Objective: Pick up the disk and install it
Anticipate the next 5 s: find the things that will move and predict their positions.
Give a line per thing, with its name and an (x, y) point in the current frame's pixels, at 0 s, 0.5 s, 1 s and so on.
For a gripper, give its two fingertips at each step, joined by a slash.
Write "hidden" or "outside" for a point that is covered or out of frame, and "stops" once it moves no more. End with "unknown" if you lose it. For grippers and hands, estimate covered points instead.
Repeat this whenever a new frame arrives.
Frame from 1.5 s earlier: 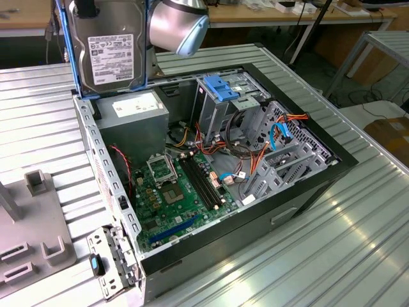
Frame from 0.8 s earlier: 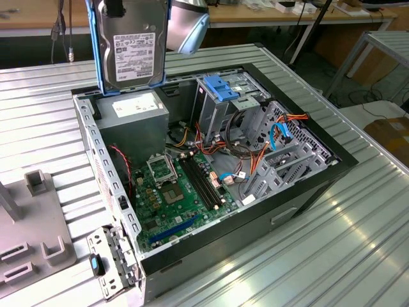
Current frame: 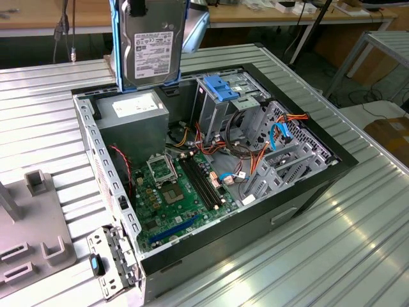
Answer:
hard disk in blue caddy: (150, 38) (160, 38) (171, 37) (181, 36) (194, 35) (204, 35) (214, 34) (224, 33) (236, 33) (244, 32) (246, 32)
gripper: (131, 6)/(139, 15) (143, 6)/(151, 15) (154, 6)/(162, 14) (168, 6)/(176, 14) (181, 5)/(190, 13) (193, 5)/(202, 13) (204, 5)/(213, 13) (216, 5)/(225, 12) (229, 5)/(238, 12) (239, 5)/(248, 12) (241, 4)/(250, 11)

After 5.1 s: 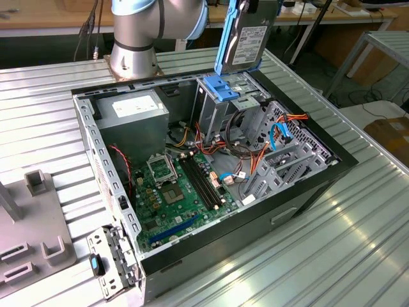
hard disk in blue caddy: (247, 32) (251, 36) (256, 41) (261, 45) (266, 50) (271, 55) (280, 62) (288, 70) (296, 78) (303, 85) (309, 90)
gripper: (241, 4)/(250, 12) (245, 7)/(254, 15) (252, 13)/(262, 21) (256, 16)/(266, 24) (262, 21)/(272, 29) (269, 26)/(280, 35) (275, 31)/(286, 40) (287, 40)/(299, 50) (297, 48)/(309, 58) (304, 54)/(318, 65) (312, 60)/(326, 71)

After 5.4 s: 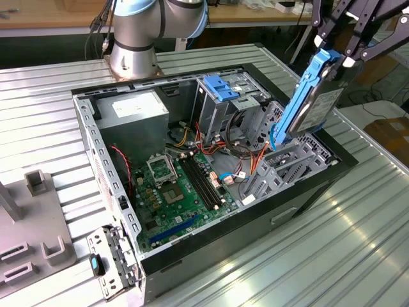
hard disk in blue caddy: (316, 96) (318, 100) (317, 105) (313, 111) (312, 111) (311, 113) (310, 118) (307, 122) (307, 124) stops
gripper: (318, 65)/(332, 76) (323, 70)/(338, 81) (319, 76)/(334, 87) (315, 83)/(329, 95) (315, 84)/(329, 95) (316, 84)/(329, 95) (312, 91)/(325, 103) (310, 96)/(323, 107) (310, 99)/(323, 110) stops

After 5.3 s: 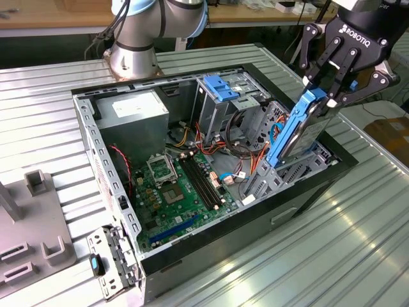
hard disk in blue caddy: (304, 126) (303, 127) (301, 130) (297, 136) (293, 142) (289, 149) (286, 153) (284, 158) (281, 162) (279, 165) (278, 167)
gripper: (307, 101)/(319, 112) (305, 103)/(318, 115) (303, 107)/(315, 118) (300, 112)/(312, 123) (294, 121)/(305, 132) (290, 129)/(300, 140) (286, 134)/(296, 145) (283, 140)/(293, 150) (280, 145)/(290, 155) (277, 149)/(287, 160) (275, 153)/(284, 163)

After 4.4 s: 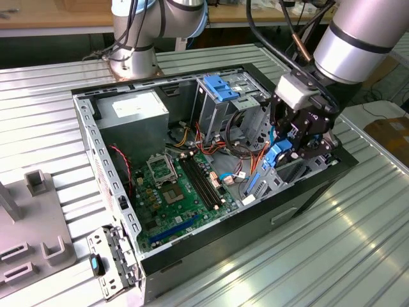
gripper: (278, 148)/(287, 159) (275, 152)/(285, 163) (275, 153)/(284, 163) (274, 151)/(286, 165) (278, 145)/(290, 158) (282, 142)/(294, 155) (281, 138)/(293, 151) (282, 138)/(294, 151) (283, 138)/(295, 151) (285, 141)/(291, 148) (288, 145)/(288, 145)

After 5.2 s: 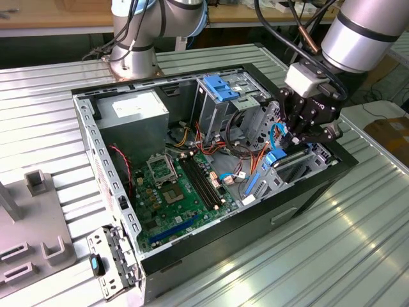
gripper: (288, 144)/(289, 145) (289, 145)/(289, 145) (291, 147)/(291, 148) (290, 149)/(290, 150) (289, 151)/(289, 151) (287, 154)/(288, 154) (287, 155)/(287, 155) (287, 154)/(287, 154) (291, 148)/(291, 149) (295, 143)/(295, 143) (296, 141)/(296, 141)

